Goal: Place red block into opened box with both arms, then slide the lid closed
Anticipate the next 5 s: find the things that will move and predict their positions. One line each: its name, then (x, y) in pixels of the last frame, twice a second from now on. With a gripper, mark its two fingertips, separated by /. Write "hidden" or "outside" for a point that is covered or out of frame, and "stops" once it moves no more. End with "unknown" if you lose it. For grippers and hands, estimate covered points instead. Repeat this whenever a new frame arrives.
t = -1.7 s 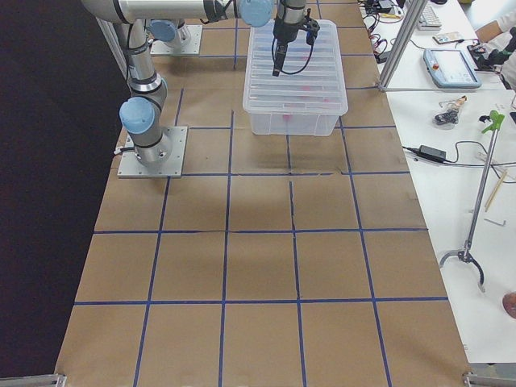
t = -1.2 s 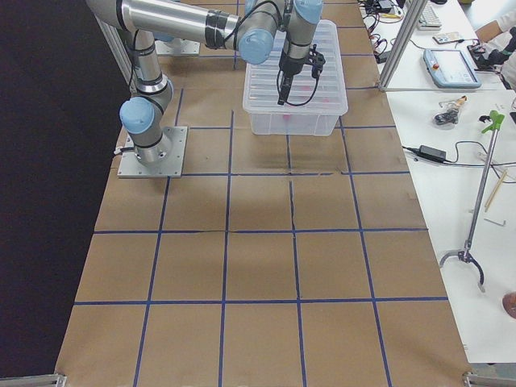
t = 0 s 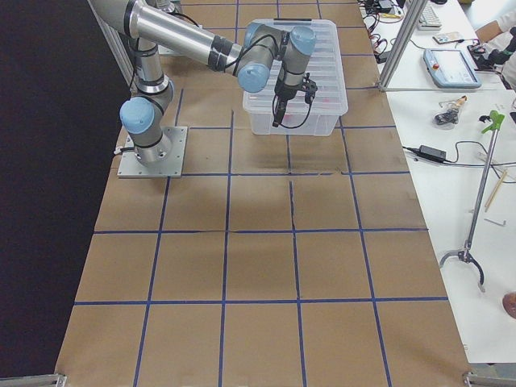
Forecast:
clear plastic box lid: (294, 66) (295, 72) (296, 78) (297, 84) (297, 93) (296, 102) stops
robot's left gripper: outside outside outside outside (292, 1)/outside (295, 20)/(279, 17) (296, 30)/(281, 28) (294, 35)/(283, 33) (294, 28)/(288, 27) (292, 7)/(285, 6) (292, 5)/(285, 5)
robot's right gripper: (278, 109)/(275, 125) (283, 114)/(282, 131) (283, 125)/(284, 142) (282, 132)/(283, 149) (279, 143)/(281, 161) (277, 152)/(279, 171) (276, 158)/(278, 176) (278, 151)/(280, 170) (286, 108)/(286, 126) (291, 57)/(288, 75) (288, 46)/(284, 63)

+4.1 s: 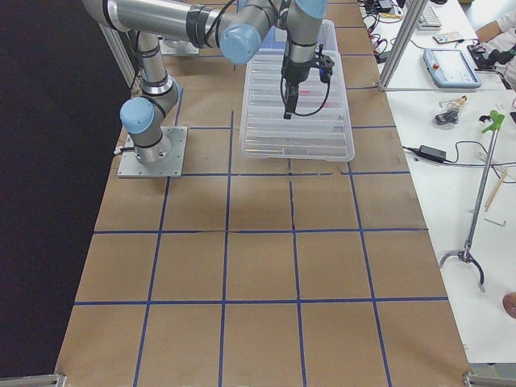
robot's left gripper: (294, 25)/(288, 24) (292, 4)/(285, 3) (292, 8)/(284, 7) (293, 33)/(286, 33) (291, 51)/(285, 51) (289, 60)/(283, 59) (289, 62)/(282, 62) (299, 53)/(282, 53) (301, 28)/(282, 29) (295, 4)/(277, 9) outside/(279, 0)
robot's right gripper: (288, 98)/(287, 117) (291, 53)/(287, 70) (288, 46)/(284, 62) (288, 46)/(284, 63) (287, 47)/(283, 63) (286, 48)/(283, 65) (287, 49)/(283, 65) (287, 50)/(283, 66) (291, 72)/(287, 89) (288, 116)/(287, 137) (290, 171)/(290, 193)

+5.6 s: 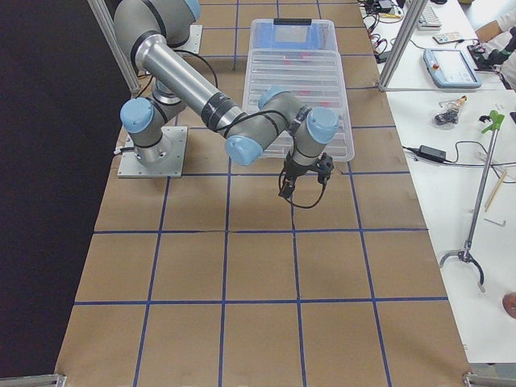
clear plastic box lid: (297, 106) (296, 100) (296, 94) (296, 84) (295, 75) (295, 70) stops
robot's right gripper: (286, 173)/(282, 195) (283, 158)/(278, 180) (282, 149)/(277, 171) (284, 136)/(280, 157) (285, 123)/(282, 143) (285, 118)/(281, 137) (283, 115)/(279, 135) (288, 110)/(285, 129) (292, 78)/(291, 96) (285, 52)/(284, 68) (285, 49)/(283, 65)

